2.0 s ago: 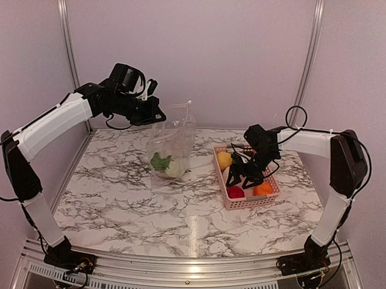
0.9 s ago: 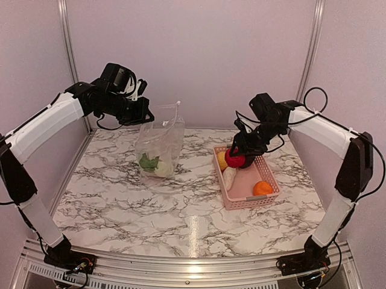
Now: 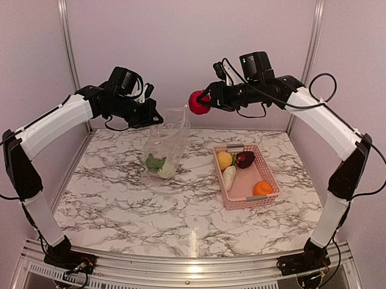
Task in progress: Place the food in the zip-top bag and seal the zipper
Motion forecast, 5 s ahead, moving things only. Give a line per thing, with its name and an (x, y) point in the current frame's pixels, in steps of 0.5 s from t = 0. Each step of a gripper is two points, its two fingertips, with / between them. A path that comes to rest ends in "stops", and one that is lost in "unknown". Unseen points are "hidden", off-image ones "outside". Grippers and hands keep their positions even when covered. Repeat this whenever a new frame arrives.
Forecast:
clear zip-top bag: (166, 147) (166, 150) (166, 151) (166, 151) (166, 150) (166, 149) (158, 139) (160, 143) (135, 155) (138, 158) (139, 158)
bright red apple: (200, 102) (181, 109) (177, 111) (164, 156) (169, 156) (173, 157) (173, 148) (183, 151) (135, 161) (131, 164) (129, 163)
robot's left gripper: (162, 121)/(162, 121) (164, 122)/(164, 122) (165, 122)/(165, 122) (165, 122)/(165, 122) (165, 122)/(165, 122) (165, 122)/(165, 122) (144, 109)/(144, 109) (136, 114)/(136, 114) (137, 120)/(137, 120) (145, 130)/(145, 130) (148, 135)/(148, 135)
robot's right gripper: (197, 101)/(207, 104) (179, 107)/(189, 109) (174, 110)/(187, 112) (173, 112)/(188, 113) (182, 121)/(194, 122) (181, 125)/(182, 125) (171, 113)/(171, 113) (162, 109)/(169, 113) (205, 109)/(216, 114) (223, 134)/(244, 137) (231, 153)/(250, 155)

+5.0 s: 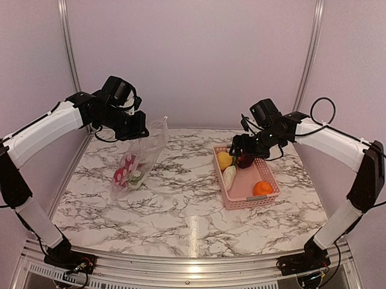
dark purple apple: (245, 159) (245, 159) (245, 159) (245, 159) (245, 158) (246, 158) (246, 157) (242, 158) (242, 159) (245, 160) (244, 143)
robot's right gripper: (231, 153)/(250, 155) (237, 161)/(252, 165) (237, 154)/(252, 159) (236, 152)/(252, 160) (238, 151)/(253, 161) (238, 157)/(250, 166) (240, 149)/(253, 158) (237, 151)/(252, 159) (237, 153)/(251, 161) (238, 159)/(250, 167) (243, 137)/(255, 146)

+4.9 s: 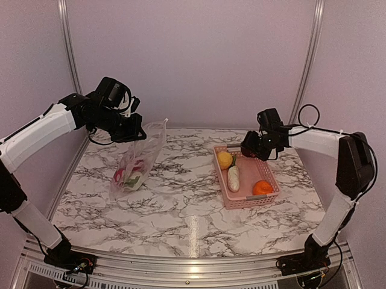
clear zip-top bag: (139, 159) (141, 160) (146, 160) (151, 162) (151, 162) (151, 163) (151, 163) (152, 163) (154, 163) (152, 162) (150, 160)
bright red apple: (134, 166) (135, 166) (140, 166) (147, 169) stops
dark purple apple: (250, 148) (226, 128) (188, 114) (178, 119) (176, 134) (174, 137) (165, 157) (161, 166) (160, 169) (157, 169) (156, 168)
robot's left gripper: (145, 137)/(145, 137) (146, 138)/(146, 138) (156, 137)/(156, 137) (162, 139)/(162, 139) (161, 139)/(161, 139) (160, 138)/(160, 138) (161, 137)/(161, 137) (162, 137)/(162, 137) (162, 137)/(162, 137) (152, 134)/(158, 133) (144, 146)/(148, 146)
robot's right gripper: (242, 145)/(255, 154) (221, 129)/(235, 135) (182, 116)/(196, 116) (172, 124)/(184, 122) (168, 143)/(182, 140) (170, 141)/(184, 134) (166, 154)/(180, 146) (163, 147)/(183, 141) (184, 142)/(198, 142) (179, 139)/(180, 139) (177, 137)/(177, 137)

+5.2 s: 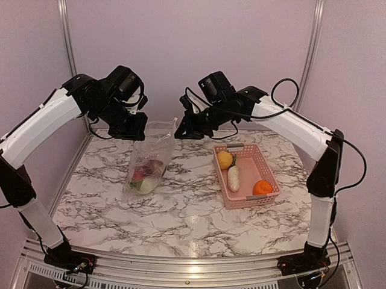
yellow lemon: (224, 160) (224, 160) (224, 160) (224, 160) (224, 160) (224, 160) (224, 160) (224, 160) (224, 160) (224, 160) (229, 141)
robot's right gripper: (176, 136)/(178, 137) (201, 108)/(222, 113) (234, 131)/(251, 136) (238, 153)/(253, 156) (229, 153)/(241, 155) (225, 154)/(236, 157) (223, 152)/(234, 156) (220, 154)/(233, 158) (219, 154)/(232, 158) (219, 157)/(231, 160) (224, 137)/(236, 141)

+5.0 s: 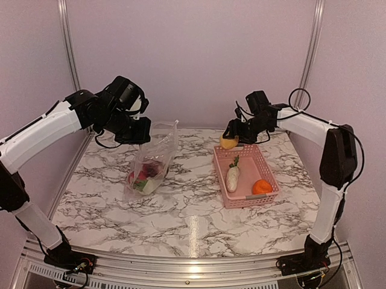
yellow lemon: (229, 140) (220, 120) (188, 111) (167, 121) (160, 128) (151, 154) (146, 174) (150, 174) stops
robot's right gripper: (224, 137)/(236, 141) (219, 119)/(230, 124) (183, 105)/(193, 108) (162, 119)/(172, 122) (156, 128)/(167, 130) (150, 129)/(166, 131) (164, 128)/(178, 129) (173, 135)/(173, 135) (173, 131)/(173, 131) (178, 126)/(185, 128) (218, 119)/(231, 122)

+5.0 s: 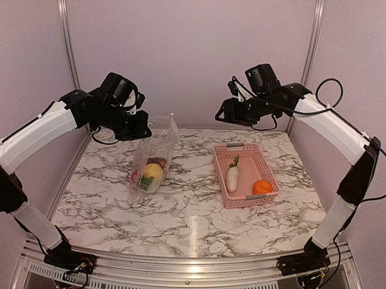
orange: (262, 188) (262, 188) (262, 188) (262, 188) (262, 188) (261, 187) (260, 185) (259, 184) (259, 184) (254, 182) (251, 178)
robot's left gripper: (150, 134)/(150, 134) (152, 135)/(152, 135) (153, 136)/(153, 136) (153, 137)/(153, 137) (153, 137)/(153, 137) (153, 137)/(153, 137) (155, 138)/(155, 138) stops
robot's right gripper: (216, 118)/(229, 120) (241, 150)/(255, 152) (251, 175)/(265, 174) (253, 185)/(270, 181) (251, 188)/(269, 183) (245, 187)/(260, 184) (232, 169)/(247, 167) (246, 175)/(263, 170) (248, 180)/(267, 176) (246, 186)/(264, 182) (245, 185)/(263, 181)

